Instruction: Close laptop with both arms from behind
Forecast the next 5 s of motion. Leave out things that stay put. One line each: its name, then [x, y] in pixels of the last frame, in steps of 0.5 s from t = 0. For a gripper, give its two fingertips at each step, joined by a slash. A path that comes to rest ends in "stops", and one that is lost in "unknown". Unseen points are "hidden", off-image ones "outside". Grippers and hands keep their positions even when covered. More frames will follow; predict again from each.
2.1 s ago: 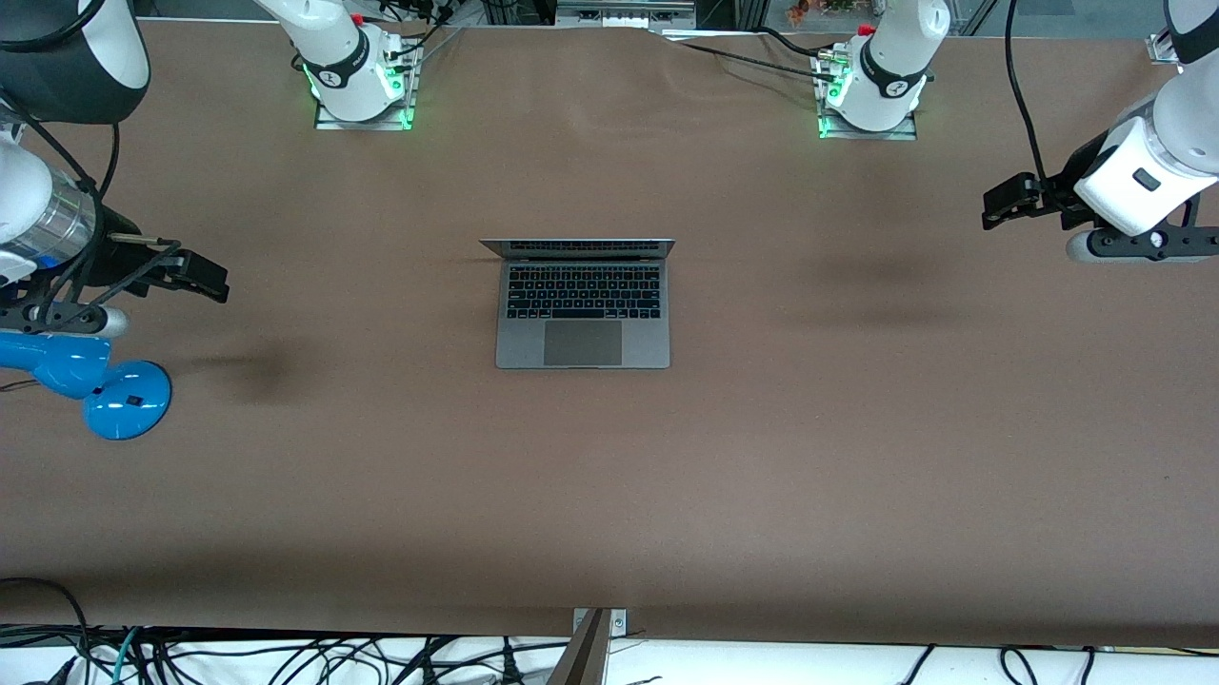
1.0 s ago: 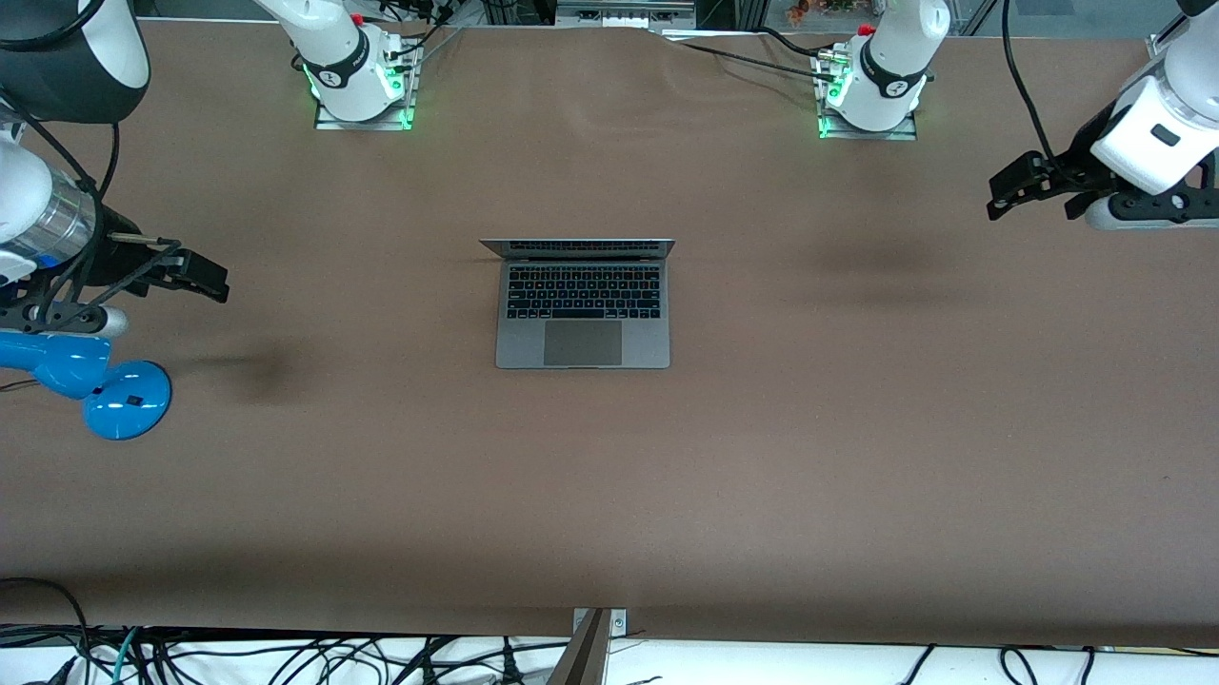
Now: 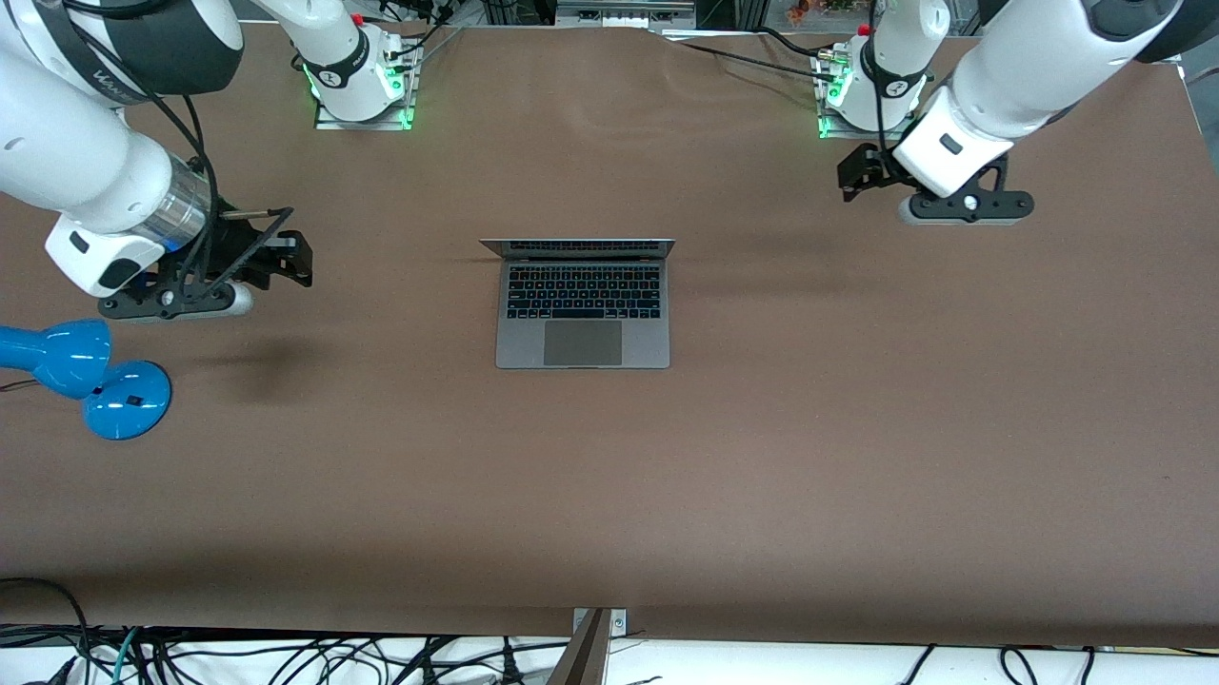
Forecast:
robot's left gripper: [847, 195]/[916, 194] [757, 210]/[815, 204] [717, 208]/[728, 206] [690, 209]/[690, 209] [651, 212]/[651, 212] [653, 225]/[654, 225] [652, 244]/[652, 243] [653, 269]/[654, 269] [661, 294]/[661, 294] [661, 307]/[661, 307] [662, 316]/[662, 315]
robot's right gripper: [269, 283]/[309, 280] [336, 274]/[341, 274] [428, 247]/[429, 247] [467, 219]/[469, 219] [490, 213]/[491, 213] [493, 216]/[494, 216] [496, 233]/[498, 232] [492, 251]/[494, 251] [496, 278]/[497, 278] [497, 308]/[498, 308] [497, 327]/[499, 327]

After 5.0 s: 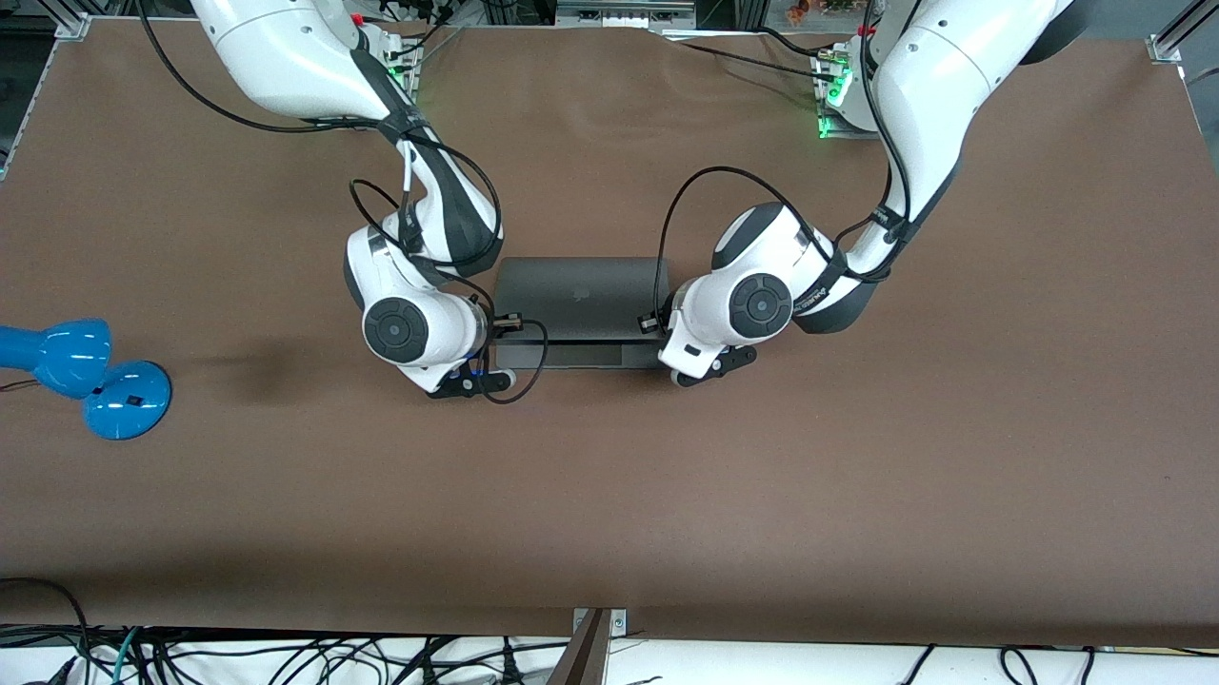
robot's left gripper: [662, 315]/[662, 315] [662, 328]/[663, 328] [654, 339]/[655, 339] [657, 346]/[658, 346] [653, 349]/[661, 346] [647, 363]/[688, 348] [673, 335]/[726, 322] [771, 305]/[833, 296] [878, 262]/[948, 258] [975, 226]/[1050, 229] [986, 225]/[1062, 229]
robot's right gripper: [497, 327]/[499, 327] [502, 342]/[503, 341] [506, 354]/[507, 354] [508, 360]/[509, 359] [506, 369]/[515, 367] [470, 386]/[517, 376] [336, 369]/[396, 365] [224, 333]/[286, 339] [152, 296]/[217, 307] [140, 247]/[207, 258] [111, 268]/[182, 280]

